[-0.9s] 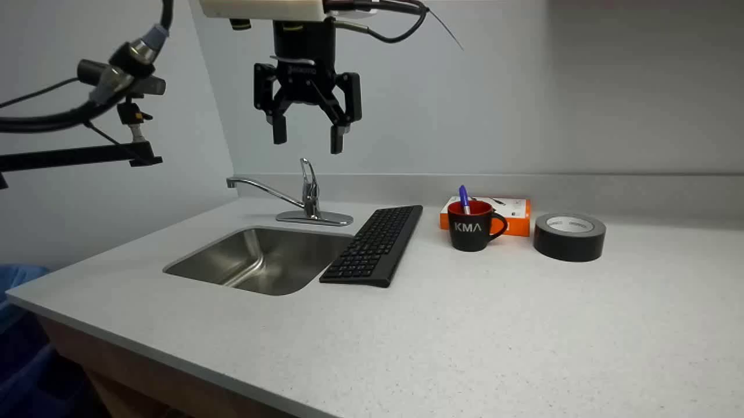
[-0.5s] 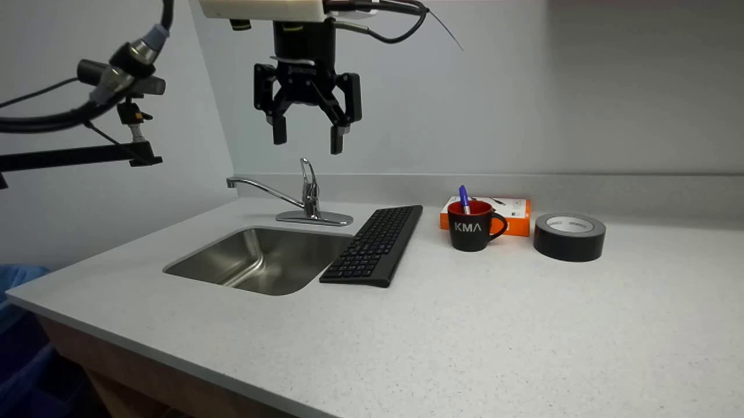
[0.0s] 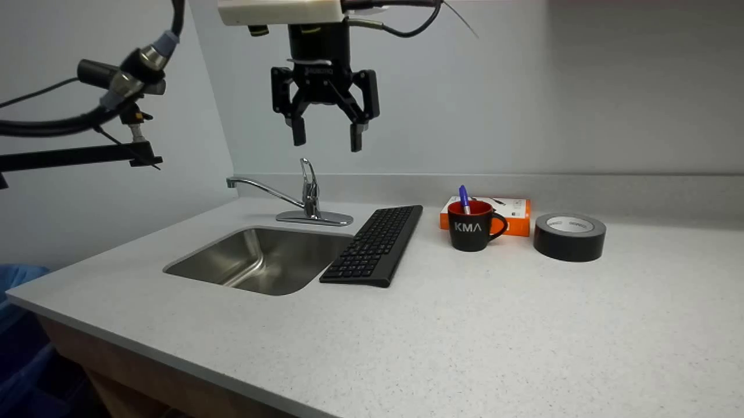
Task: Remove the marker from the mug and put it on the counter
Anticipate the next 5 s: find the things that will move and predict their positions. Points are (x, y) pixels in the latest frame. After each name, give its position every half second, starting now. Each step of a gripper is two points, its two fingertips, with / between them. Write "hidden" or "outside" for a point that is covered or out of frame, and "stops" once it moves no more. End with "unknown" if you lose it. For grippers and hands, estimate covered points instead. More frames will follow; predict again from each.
gripper: (357, 149)/(304, 144) (469, 147)/(415, 151) (487, 154)/(434, 158) (488, 167)/(438, 168) (495, 176)/(450, 174) (495, 175)/(452, 172) (489, 187)/(446, 187) (476, 194)/(436, 195) (479, 191)/(440, 193) (472, 198)/(452, 199) (475, 193)/(469, 194)

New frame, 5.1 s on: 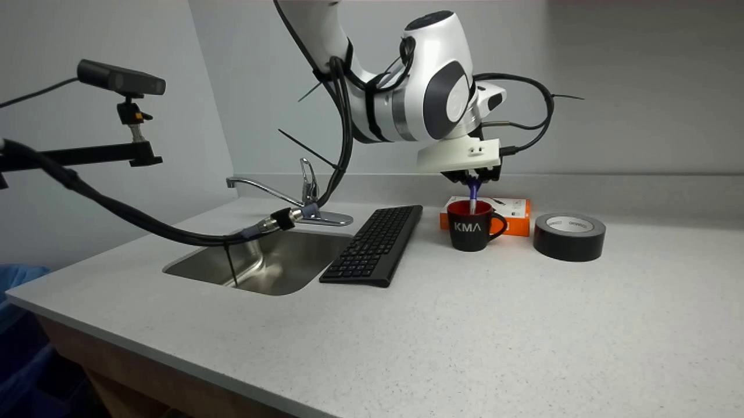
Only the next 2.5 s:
blue-capped marker: (472, 211) (467, 184) (463, 192) (473, 236) (482, 280) (487, 303)
gripper: (477, 191)/(474, 191) (478, 142)/(474, 143) (465, 187)/(461, 187) (489, 266)/(484, 265) (509, 265)/(476, 264) (524, 242)/(471, 243)

